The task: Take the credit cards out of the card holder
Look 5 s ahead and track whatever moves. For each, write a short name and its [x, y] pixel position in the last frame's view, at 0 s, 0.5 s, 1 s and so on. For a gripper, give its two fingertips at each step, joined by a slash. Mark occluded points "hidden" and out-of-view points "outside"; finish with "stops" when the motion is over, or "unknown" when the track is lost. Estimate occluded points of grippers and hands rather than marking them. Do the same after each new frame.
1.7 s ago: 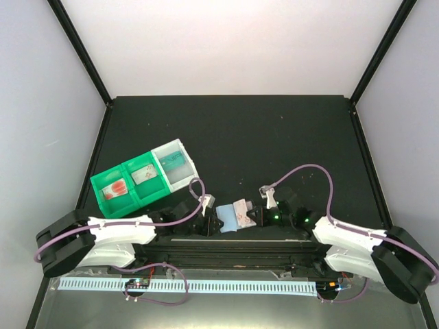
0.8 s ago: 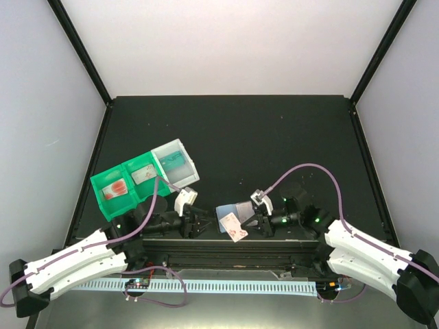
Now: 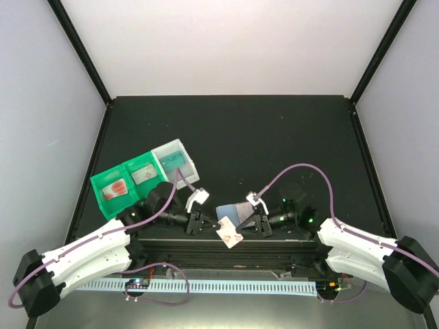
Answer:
white floral card: [229, 232] [224, 225] [211, 210] [190, 191] [174, 184] [157, 177] [146, 173] stops
left gripper: [220, 225]/[220, 227] [215, 219]/[215, 221] [203, 206]/[203, 209] [185, 189]/[185, 192] [171, 183]/[172, 186] [157, 176]/[159, 179] [149, 171]/[151, 175] [152, 172]/[154, 176] [154, 171]/[156, 176] [154, 168]/[157, 174] [156, 165]/[159, 171]
right gripper: [236, 228]/[237, 231] [234, 226]/[235, 229] [234, 223]/[235, 227] [235, 222]/[236, 226] [236, 221]/[237, 225] [236, 220]/[237, 224] [237, 220]/[238, 223] [238, 220]/[239, 224] stops

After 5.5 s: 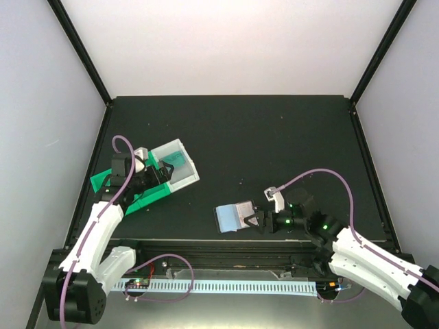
left gripper: [172, 165]/[174, 169] [190, 182]/[189, 186] [201, 198]/[200, 201] [204, 203]/[204, 207] [206, 206]/[206, 209] [215, 210]/[215, 213] [225, 214]/[225, 217] [231, 216]/[231, 219] [235, 217]/[235, 219] stops
right gripper: [244, 219]/[245, 222] [252, 217]/[252, 220] [252, 216]/[252, 219] [250, 217]/[250, 220] stops

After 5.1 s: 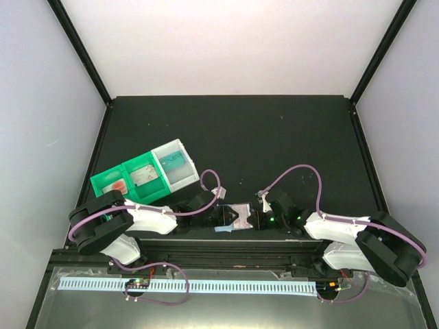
white floral card: [241, 217] [240, 217] [240, 217] [239, 217] [236, 217] [237, 217] [237, 217] [237, 217] [237, 217] [233, 216] [227, 214]
left gripper: [239, 215]/[239, 217] [237, 215]/[237, 217] [234, 215]/[234, 218] [232, 216]/[232, 218] [230, 215]/[230, 217] [232, 215]/[232, 217] [233, 215]/[233, 217] [234, 215]/[234, 217] [231, 216]/[231, 218] [228, 215]/[228, 217] [222, 213]/[222, 215]

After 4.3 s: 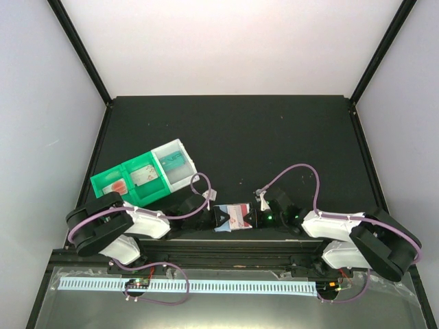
white floral card: [235, 217] [229, 214] [224, 211] [224, 206] [225, 203] [227, 209] [230, 225] [232, 235] [230, 231] [214, 205] [181, 174]
left gripper: [230, 216]/[230, 218] [224, 214]/[224, 216] [219, 211]/[219, 213] [218, 206]/[218, 209] [218, 204]/[218, 206] [220, 207]/[219, 209] [220, 217]/[219, 220] [221, 226]/[220, 229] [219, 225]/[219, 228] [205, 203]/[205, 206] [176, 177]/[176, 180]
right gripper: [244, 217]/[244, 220] [243, 214]/[244, 216] [242, 211]/[242, 213] [236, 207]/[236, 210] [232, 207]/[232, 209] [233, 214]/[234, 217] [238, 229]/[238, 231] [240, 239]/[241, 241] [242, 230]/[240, 238] [246, 216]/[240, 230] [248, 212]/[242, 226]

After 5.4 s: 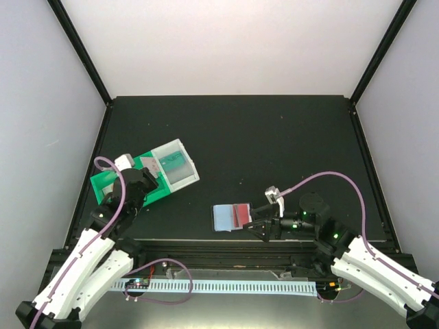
white floral card: [150, 166] [143, 171] [144, 172] stops
left gripper: [146, 168]/[148, 171] [147, 171]/[149, 174] [149, 172]/[151, 176] [152, 174]/[153, 177] [154, 174]/[155, 179] [153, 172]/[155, 177] [152, 171]/[154, 175] [148, 172]/[151, 176] [147, 173]/[149, 177] [150, 172]/[152, 176] [152, 172]/[154, 177]

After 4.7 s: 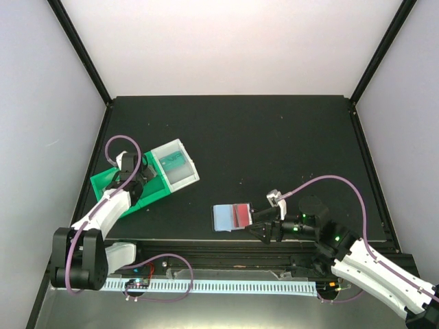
left gripper: [151, 171]/[153, 176] [152, 172]/[154, 177] [152, 166]/[154, 171] [163, 164]/[165, 168] [180, 176]/[180, 180] [196, 193]/[196, 196] [210, 207]/[210, 210] [218, 214]/[217, 216] stops
right gripper: [252, 215]/[245, 228] [252, 215]/[245, 227] [251, 213]/[244, 225] [250, 215]/[247, 220] [248, 216]/[247, 219] [245, 216]/[245, 219] [243, 216]/[243, 219] [242, 216]/[242, 219] stops

